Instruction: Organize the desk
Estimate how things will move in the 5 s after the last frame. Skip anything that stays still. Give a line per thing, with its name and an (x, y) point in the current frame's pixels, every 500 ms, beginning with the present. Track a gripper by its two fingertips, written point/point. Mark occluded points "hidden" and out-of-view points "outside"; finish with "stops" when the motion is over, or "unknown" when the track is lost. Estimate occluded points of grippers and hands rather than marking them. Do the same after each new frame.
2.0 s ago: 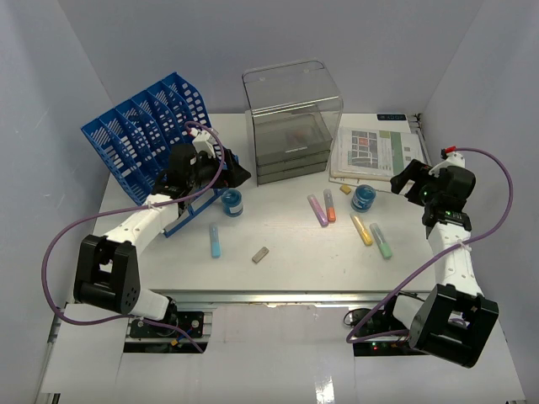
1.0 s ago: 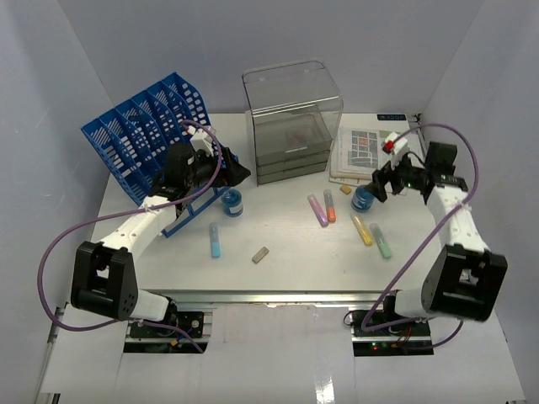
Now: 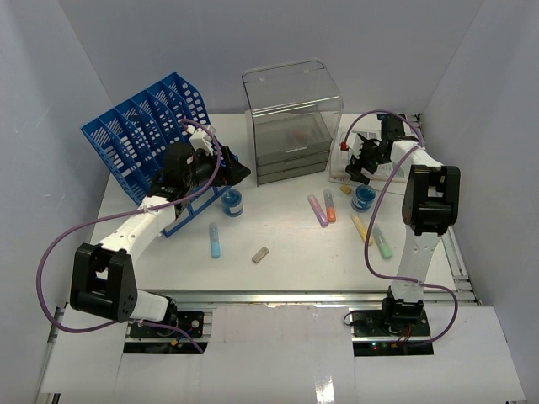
clear pouch with printed documents: (376, 155) (376, 155) (376, 155) (381, 159) (387, 175) (380, 189) (377, 199) (373, 203) (371, 209) (333, 184) (222, 151)
robot's left gripper: (230, 170)/(250, 171) (230, 170)/(250, 171) (238, 169)/(255, 170) (276, 191)/(287, 187) (316, 192)/(328, 179) (329, 192)/(340, 176) (330, 190)/(341, 174) (339, 190)/(347, 179) (344, 194)/(344, 194) (322, 173)/(322, 173) (215, 143)/(215, 143)
robot's right gripper: (350, 179)/(357, 158) (347, 179)/(351, 164) (348, 175)/(348, 174) (375, 161)/(375, 161) (369, 172)/(369, 171) (363, 188)/(363, 187) (358, 199)/(358, 198) (352, 207)/(352, 207) (349, 217)/(353, 205) (349, 220)/(361, 192) (345, 219)/(359, 194)

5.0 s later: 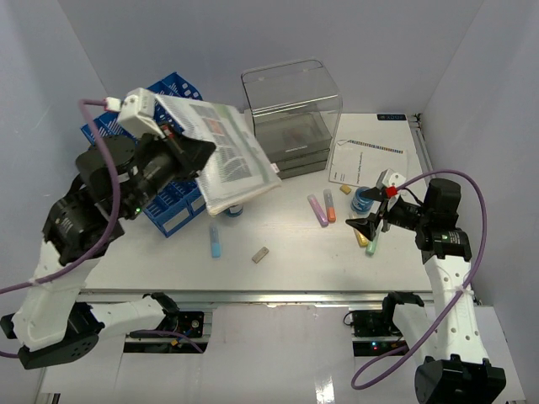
clear pouch with printed documents: (222, 151) (165, 155) (169, 142) (163, 141) (160, 141) (155, 144) (147, 156) (151, 153) (152, 151) (154, 150) (151, 153)
robot's left gripper: (215, 143)/(215, 143) (168, 134)/(168, 134) (174, 128)/(174, 128) (161, 125)/(161, 125) (163, 124)/(163, 124) (150, 128)/(150, 128) (138, 143)/(138, 143) (151, 141)/(151, 141) (145, 132)/(145, 132) (140, 125)/(140, 125) (118, 112)/(135, 95)

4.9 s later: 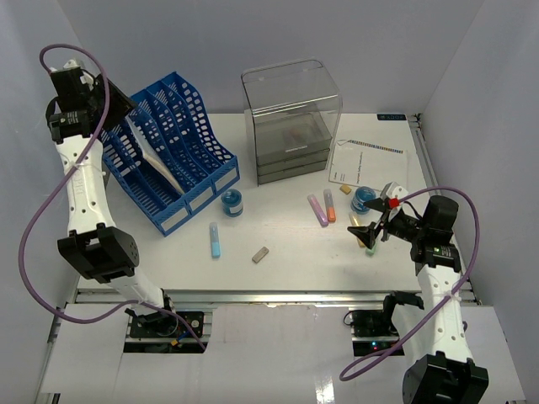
white manual booklet: (369, 164) (369, 164) (369, 164) (369, 164) (367, 165) (364, 166) (361, 166) (355, 171) stops
clear plastic drawer organizer: (291, 122) (291, 122) (291, 122) (291, 122) (290, 122) (288, 121) (286, 121) (279, 119) stops
robot's left gripper: (123, 116)/(136, 103) (129, 113)/(148, 96) (194, 158)/(208, 160) (226, 203)/(237, 205) (242, 218)/(253, 218) (249, 217)/(260, 218) (256, 218)/(266, 218) (266, 220)/(276, 218) (282, 214)/(293, 210) (285, 214)/(297, 210) (289, 216)/(301, 213)
robot's right gripper: (348, 226)/(363, 203) (351, 222)/(368, 202) (372, 176)/(395, 168) (380, 165)/(403, 165) (390, 170)/(413, 177) (398, 164)/(414, 171) (398, 167)/(399, 168) (394, 174)/(394, 174) (393, 166)/(393, 167) (394, 167)/(394, 167) (396, 161)/(396, 161)

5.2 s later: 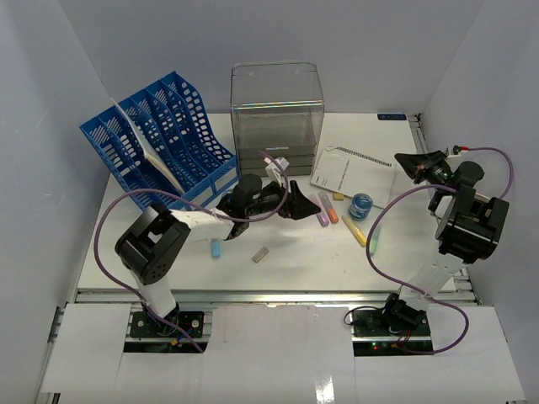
robot's left gripper: (307, 205)/(320, 209) (312, 192)/(328, 210) (293, 197)/(312, 197) (302, 200)/(315, 189) (306, 186)/(318, 179) (309, 183)/(316, 178) (313, 183)/(318, 179) (316, 184)/(316, 184) (317, 184)/(317, 184) (318, 177)/(318, 177) (318, 176)/(318, 176)
robot's right gripper: (397, 154)/(397, 154) (393, 159)/(393, 161) (359, 174)/(366, 173) (353, 182)/(362, 176) (353, 182)/(361, 174) (355, 180)/(363, 172) (354, 183)/(363, 174) (354, 187)/(362, 177) (340, 201)/(351, 181) (327, 192)/(338, 170) (326, 191)/(339, 167)

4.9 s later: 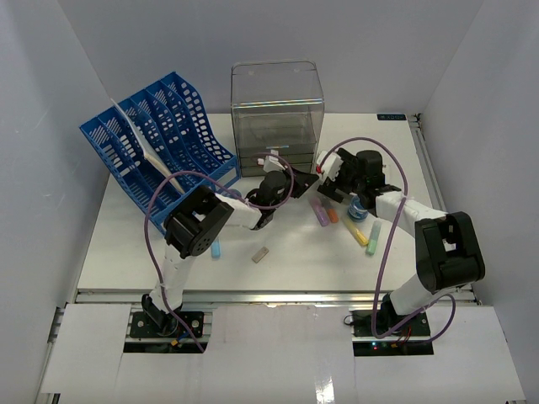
white manual booklet: (354, 177) (351, 175) (349, 178) (351, 177) (352, 172) (346, 163) (315, 161) (235, 150) (194, 133) (177, 113) (177, 109)
robot's left gripper: (318, 177)/(318, 177) (317, 175)/(317, 175) (315, 176)/(318, 173) (318, 185)/(327, 173) (318, 186)/(328, 174) (292, 178)/(308, 184) (251, 166)/(275, 181) (201, 153)/(227, 164) (180, 156)/(204, 164) stops
robot's right gripper: (327, 187)/(340, 163) (327, 190)/(335, 175) (331, 183)/(332, 181) (344, 177)/(344, 176) (350, 173)/(350, 172) (350, 144)/(351, 143) (315, 148)/(315, 147) (234, 141)/(235, 140) (192, 116)/(192, 115) (182, 97)/(182, 96) (185, 92)/(185, 92)

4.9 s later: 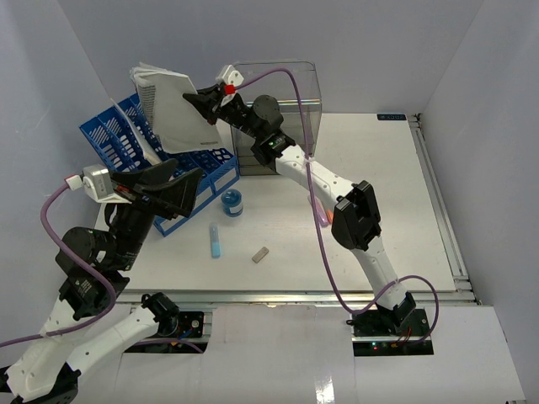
white manual booklet: (176, 109) (183, 107) (178, 108) (168, 126) (168, 123) (166, 130) (174, 154) stops
robot's left gripper: (179, 158)/(202, 166) (183, 160)/(206, 168) (188, 161)/(211, 169) (186, 165)/(208, 173) (190, 168)/(212, 176) (187, 170)/(208, 179) (183, 174)/(205, 181) (192, 177)/(213, 184) (241, 193)/(253, 197) (267, 180)/(273, 176) (273, 158)/(277, 152)
robot's right gripper: (184, 93)/(184, 93) (189, 92)/(189, 91) (183, 95)/(184, 95) (170, 115)/(170, 115) (171, 112)/(172, 111) (168, 119)/(169, 118) (161, 139)/(180, 120) (173, 130)/(187, 102) (267, 178)/(274, 154) (317, 208)/(324, 193) (327, 209)/(334, 194)

